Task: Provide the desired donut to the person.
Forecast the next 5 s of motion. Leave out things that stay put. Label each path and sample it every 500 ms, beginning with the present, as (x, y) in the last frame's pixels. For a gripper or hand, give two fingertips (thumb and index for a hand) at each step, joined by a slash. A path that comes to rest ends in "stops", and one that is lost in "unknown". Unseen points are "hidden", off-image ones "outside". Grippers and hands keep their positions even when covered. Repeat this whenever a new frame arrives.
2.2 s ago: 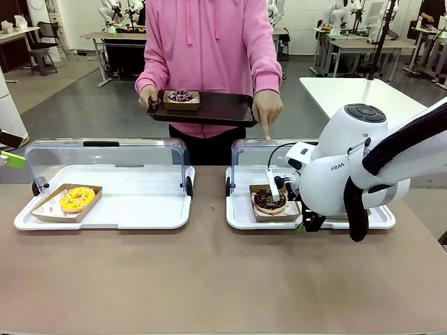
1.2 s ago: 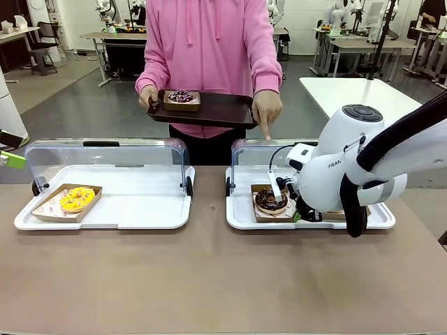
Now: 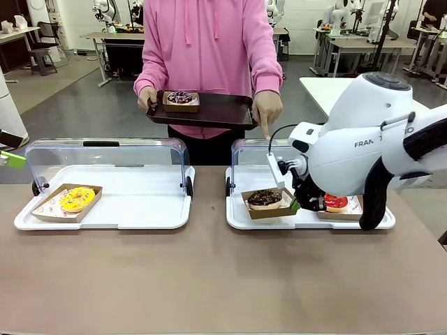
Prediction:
chocolate nut donut in cardboard box: (270, 203) (262, 192) (254, 180) (264, 151) (261, 160) (261, 160) (261, 160) (261, 160) (258, 147) (255, 126) (251, 105)
sprinkled dark donut in cardboard box: (181, 101) (180, 103) (179, 104) (178, 105) (180, 105) (184, 105) (182, 105) (177, 116) (174, 120) stops
dark brown serving tray: (203, 111) (202, 112) (202, 113) (200, 114) (202, 114) (205, 114) (208, 116) (205, 127) (204, 131) stops
hand on the left: (154, 102)/(148, 110) (153, 104)/(147, 111) (152, 105)/(146, 112) (151, 107)/(145, 114) (153, 107)/(147, 114) (156, 107)/(149, 114) (151, 107)/(145, 117) (138, 115)/(138, 127) (132, 118)/(135, 131) stops
hand on the right: (256, 120)/(267, 139) (256, 114)/(262, 128) (256, 109)/(257, 118) (254, 113)/(257, 121) (256, 114)/(259, 121) (260, 114)/(262, 121) (267, 113)/(270, 122) (271, 123)/(275, 129) (273, 126)/(276, 132) (275, 124)/(275, 132) (277, 122)/(274, 132)
robot's right gripper: (294, 207)/(294, 208) (286, 191)/(286, 191) (291, 184)/(291, 184) (309, 161)/(310, 162) (306, 167)/(306, 167) (306, 166)/(306, 167) (306, 166)/(306, 167) (306, 166)/(306, 167) (306, 166)/(306, 167) (305, 165)/(306, 165) (281, 105)/(281, 105)

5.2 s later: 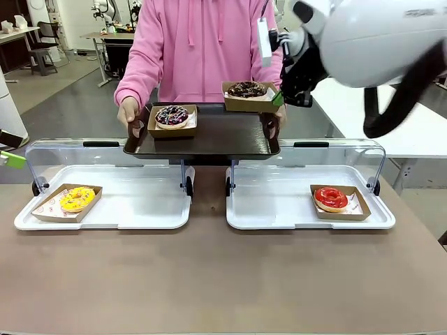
chocolate nut donut in cardboard box: (250, 96) (245, 107) (238, 118) (238, 120) (238, 118) (236, 105) (248, 96) hidden hidden hidden hidden
sprinkled dark donut in cardboard box: (172, 121) (173, 121) (173, 121) (173, 120) (174, 117) (176, 105) (199, 98) hidden hidden hidden hidden
dark brown serving tray: (203, 131) (203, 131) (203, 131) (204, 131) (204, 127) (204, 115) (226, 105) (269, 103) (309, 104) (365, 120) (378, 124)
hand on the left: (131, 120)/(135, 131) (131, 120)/(136, 131) (132, 119)/(136, 131) (132, 119)/(137, 130) (134, 116)/(138, 127) (139, 105)/(143, 115) (171, 100)/(172, 110) (249, 104)/(246, 112) (334, 109)/(331, 114) (389, 130)/(382, 137) (394, 137)/(388, 144)
hand on the right: (277, 121)/(273, 133) (277, 121)/(273, 133) (277, 122)/(273, 133) (278, 121)/(273, 133) (276, 118)/(272, 130) (266, 106)/(264, 118) (257, 94)/(258, 104) outside outside outside outside
robot's right gripper: (276, 103)/(276, 103) (270, 115)/(270, 115) (259, 124)/(259, 124) (254, 119)/(255, 128) (253, 109)/(257, 133) (254, 106)/(258, 134) (253, 106)/(258, 134) (253, 106)/(258, 134) (253, 106)/(258, 134) (279, 80)/(280, 110) (360, 68)/(355, 106)

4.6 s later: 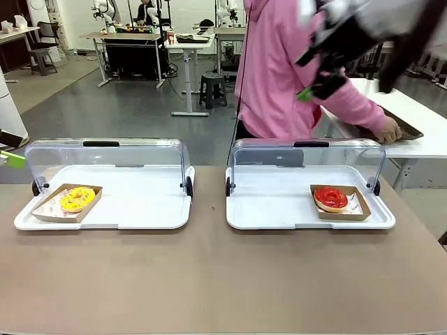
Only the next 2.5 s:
hand on the left: (400, 135)/(393, 142) (393, 137)/(386, 145) (385, 139)/(380, 147) (323, 150)/(318, 158) (255, 160)/(249, 169) (236, 163)/(231, 172)
robot's right gripper: (295, 69)/(295, 101) (367, 76)/(361, 116) (399, 83)/(389, 115) (415, 93)/(402, 117) (416, 98)/(402, 120) (415, 101)/(401, 123)

